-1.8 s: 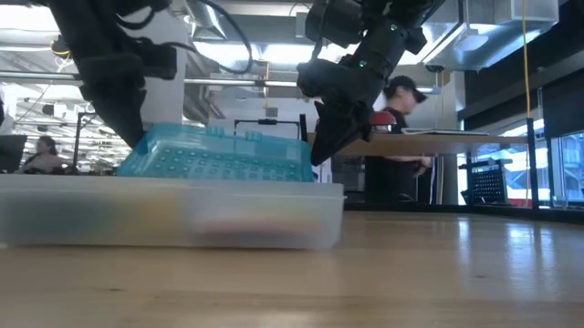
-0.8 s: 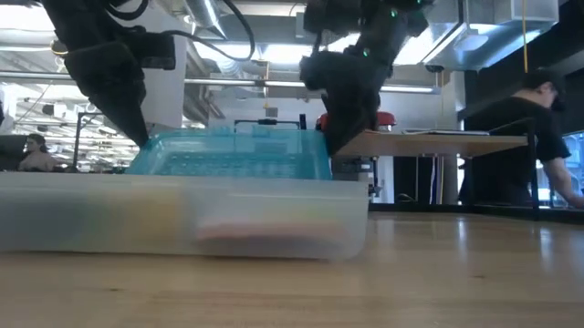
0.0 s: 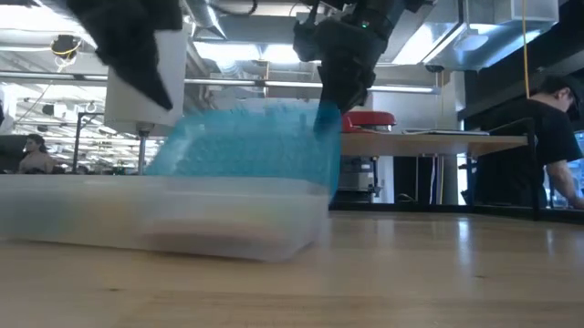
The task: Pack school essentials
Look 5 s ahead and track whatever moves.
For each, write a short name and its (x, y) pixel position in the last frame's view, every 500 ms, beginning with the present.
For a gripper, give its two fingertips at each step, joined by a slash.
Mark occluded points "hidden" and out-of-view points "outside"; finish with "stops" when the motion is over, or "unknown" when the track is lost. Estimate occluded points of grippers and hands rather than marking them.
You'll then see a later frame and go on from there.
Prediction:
translucent pencil box with teal lid: (181, 191) (168, 216) (168, 216) (168, 216) (168, 216) (168, 216) (167, 216) (166, 216) (161, 217) stops
robot's left gripper: (170, 110)/(170, 110) (194, 89)/(194, 89) (193, 93)/(193, 93) (144, 104)/(144, 104) (86, 120)/(86, 120) (105, 136)/(105, 134) (99, 167)/(105, 161) (113, 190)/(119, 186) (119, 200)/(125, 197) (118, 200)/(120, 198) (123, 199)/(123, 198)
robot's right gripper: (316, 133)/(316, 133) (302, 126)/(302, 127) (290, 169)/(290, 169) (291, 184)/(291, 184) (291, 184)/(291, 184) stops

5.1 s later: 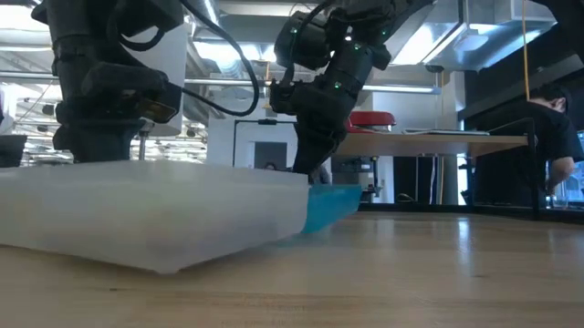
translucent pencil box with teal lid: (160, 212) (158, 215) (150, 218) (146, 209) (145, 195) (141, 176) (128, 164) (111, 164) (109, 167) (111, 170) (113, 174)
robot's left gripper: (123, 199)/(123, 198) (124, 198)/(124, 198) (124, 198)/(124, 198) (124, 198)/(125, 198) (133, 197)/(133, 197) (142, 195)/(142, 195) (147, 193)/(147, 193) (134, 197)/(139, 195) (130, 194)/(137, 191) (131, 160)/(138, 155) (133, 118)/(139, 109)
robot's right gripper: (292, 184)/(292, 184) (295, 192)/(295, 193) (289, 193)/(289, 193) (269, 163)/(269, 163) (255, 128)/(255, 128) (236, 92)/(236, 92) (219, 76)/(220, 76) stops

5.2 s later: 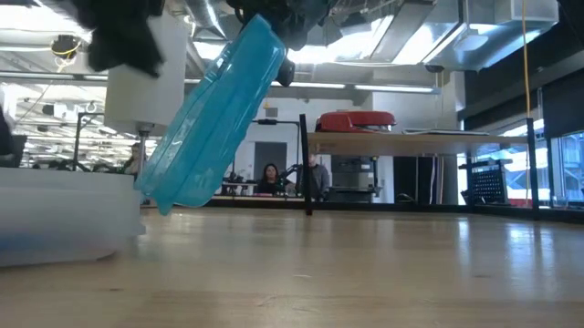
translucent pencil box with teal lid: (114, 175) (114, 175) (114, 175) (114, 175) (114, 175) (117, 178) (119, 177) (131, 198) (141, 215) stops
robot's left gripper: (157, 78)/(161, 67) (209, 66)/(212, 55) (208, 91)/(210, 80) (93, 81)/(92, 67) outside outside outside outside stops
robot's right gripper: (220, 77)/(220, 78) (220, 77)/(220, 77) (220, 76)/(220, 77) (220, 76)/(220, 77) (220, 76)/(220, 76) (220, 78)/(220, 78) (220, 78)/(220, 78) (247, 67)/(247, 68) (313, 152)/(313, 152) (307, 198)/(307, 198) (283, 195)/(283, 195)

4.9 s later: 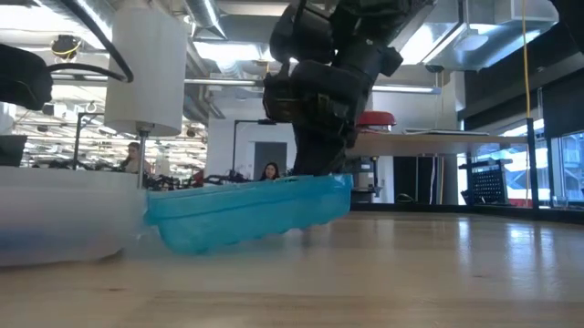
translucent pencil box with teal lid: (140, 215) (134, 205) (123, 187) (117, 175) (118, 170) (115, 170) (105, 179) (99, 190) (99, 190) (101, 190) (106, 191)
robot's left gripper: outside outside outside outside (65, 199)/(64, 191) (44, 207)/(43, 201) (3, 169)/(0, 169) (87, 118)/(87, 111) (106, 127)/(101, 118) (102, 160)/(95, 153) (126, 140)/(117, 134)
robot's right gripper: (290, 198)/(290, 198) (280, 184)/(281, 184) (263, 131)/(263, 132) (217, 69)/(217, 70) (211, 90)/(211, 90) (206, 103)/(206, 104) (203, 120)/(203, 120) (203, 123)/(203, 124) (209, 119)/(209, 119) (210, 112)/(210, 112) (210, 111)/(210, 111)

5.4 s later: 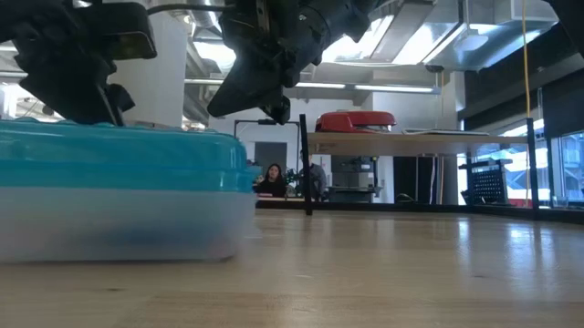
translucent pencil box with teal lid: (109, 192) (91, 190) stops
robot's left gripper: (124, 163)/(116, 159) (126, 91)/(119, 79) (129, 43)/(129, 43) (119, 9)/(119, 9) (109, 10)/(109, 10) (116, 39)/(116, 39) (121, 45)/(121, 45) (131, 73)/(131, 73) (135, 93)/(135, 93) stops
robot's right gripper: (210, 111)/(210, 111) (250, 30)/(250, 31) outside outside outside outside (478, 0)/(477, 1) (464, 31)/(464, 31) (450, 65)/(449, 66) (448, 88)/(447, 89) (448, 88)/(447, 89)

